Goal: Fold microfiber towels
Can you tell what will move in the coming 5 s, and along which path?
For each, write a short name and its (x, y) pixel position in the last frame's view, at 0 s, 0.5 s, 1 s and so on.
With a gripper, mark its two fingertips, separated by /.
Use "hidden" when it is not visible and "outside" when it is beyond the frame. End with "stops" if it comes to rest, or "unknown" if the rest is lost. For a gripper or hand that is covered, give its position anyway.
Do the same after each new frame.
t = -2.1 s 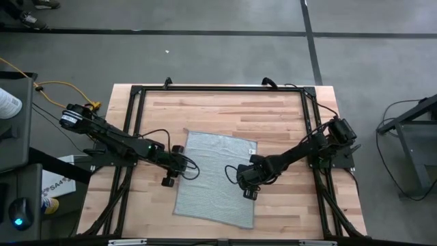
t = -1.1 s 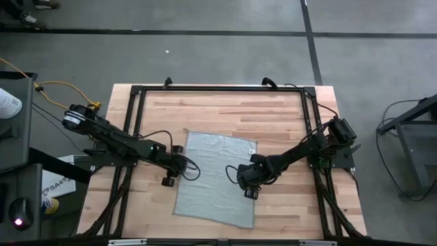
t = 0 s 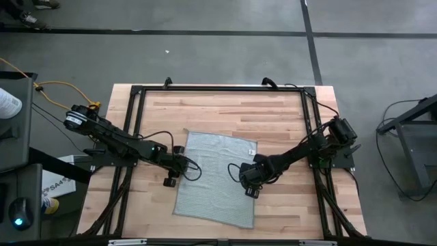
robot's right gripper: (249, 183)/(251, 177) (250, 184)/(251, 179) (251, 182)/(251, 181) (249, 178)/(249, 178) (250, 180)/(250, 180) (250, 178)/(250, 178) stops

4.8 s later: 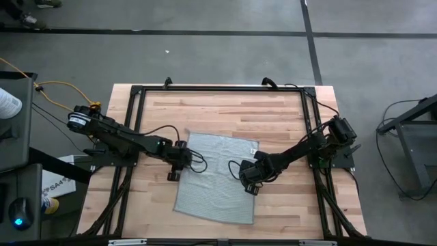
light blue microfiber towel: (218, 178) (218, 178) (216, 176) (214, 173) (213, 168) (214, 161) (214, 154) (214, 144) (215, 136) (215, 138) (215, 140)
robot's left gripper: (186, 166)/(185, 168) (184, 167)/(184, 167) (183, 166)/(183, 166) (181, 159)/(181, 159) (179, 155)/(179, 155) (179, 145)/(179, 145) (179, 140)/(179, 140) (177, 130)/(177, 130) (178, 124)/(178, 124) (174, 128)/(174, 128) (174, 124)/(174, 124)
robot's right gripper: (250, 175)/(250, 175) (249, 174)/(249, 174) (246, 170)/(246, 170) (248, 165)/(248, 165) (247, 158)/(247, 158) (248, 146)/(248, 146) (248, 141)/(248, 141) (250, 132)/(250, 132) (249, 124)/(249, 124) (253, 129)/(253, 129) (253, 122)/(253, 122)

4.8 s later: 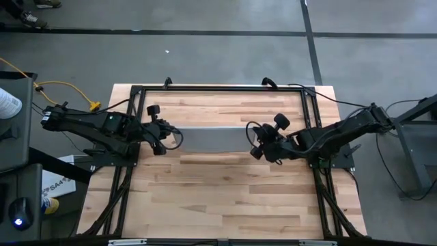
light blue microfiber towel: (215, 139) (214, 142) (213, 148) (213, 156) (214, 159) (214, 163) (214, 165) stops
robot's left gripper: (174, 127)/(174, 127) (176, 127)/(176, 127) (178, 154)/(178, 154) (179, 169)/(179, 169) (179, 174)/(179, 174) (180, 179)/(180, 179) (179, 181)/(179, 182) (179, 181)/(178, 182) (179, 179)/(178, 184) (179, 178)/(178, 184) (179, 170)/(178, 176)
robot's right gripper: (254, 127)/(254, 127) (250, 122)/(250, 122) (245, 155)/(245, 155) (245, 171)/(245, 171) (246, 177)/(246, 177) (248, 182)/(248, 182) (247, 185)/(247, 185) (246, 187)/(246, 187) (247, 188)/(247, 188) (247, 191)/(248, 187) (244, 186)/(245, 179)

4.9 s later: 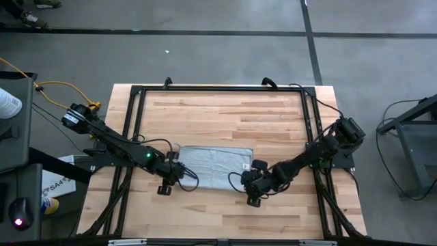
robot's left gripper: (179, 174)/(178, 181) (179, 166)/(178, 172) (179, 167)/(178, 173) (180, 167)/(179, 171) (179, 170)/(179, 170) (182, 166)/(182, 166) (184, 167)/(184, 167) (184, 177)/(184, 177) (190, 180)/(190, 180) (199, 183)/(199, 183) (203, 185)/(203, 185)
robot's right gripper: (245, 188)/(246, 181) (240, 176)/(243, 171) (238, 174)/(241, 170) (239, 172)/(240, 172) (243, 169)/(243, 169) (245, 173)/(245, 173) (245, 172)/(245, 172) (245, 165)/(245, 165) (242, 154)/(242, 154) (236, 147)/(236, 147) (236, 146)/(236, 146)

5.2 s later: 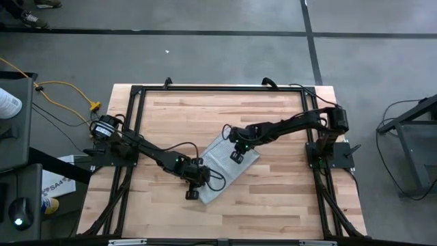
robot's left gripper: (203, 185)/(203, 185) (202, 185)/(202, 185) (202, 187)/(202, 187) (202, 188)/(202, 188) (207, 193)/(207, 193) (211, 194)/(211, 194) (214, 195)/(214, 195) (223, 196)/(223, 196) (224, 191)/(224, 191) (227, 200)/(227, 200) (224, 189)/(224, 189)
robot's right gripper: (236, 147)/(236, 147) (242, 153)/(242, 153) (244, 156)/(244, 156) (242, 152)/(242, 152) (238, 146)/(238, 146) (232, 146)/(232, 146) (231, 141)/(231, 141) (229, 141)/(229, 141) (225, 139)/(225, 139) (224, 140)/(224, 140) (225, 129)/(225, 129)

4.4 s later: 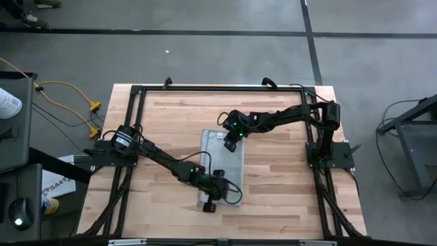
robot's left gripper: (226, 198)/(226, 198) (226, 194)/(226, 194) (214, 169)/(214, 169) (200, 150)/(200, 150) (199, 137)/(199, 137) (199, 131)/(199, 131) (203, 129)/(203, 132) (207, 131)/(208, 134) stops
robot's right gripper: (224, 140)/(224, 140) (223, 132)/(223, 132) (237, 128)/(237, 128) (241, 127)/(241, 127) (239, 130)/(239, 130) stops

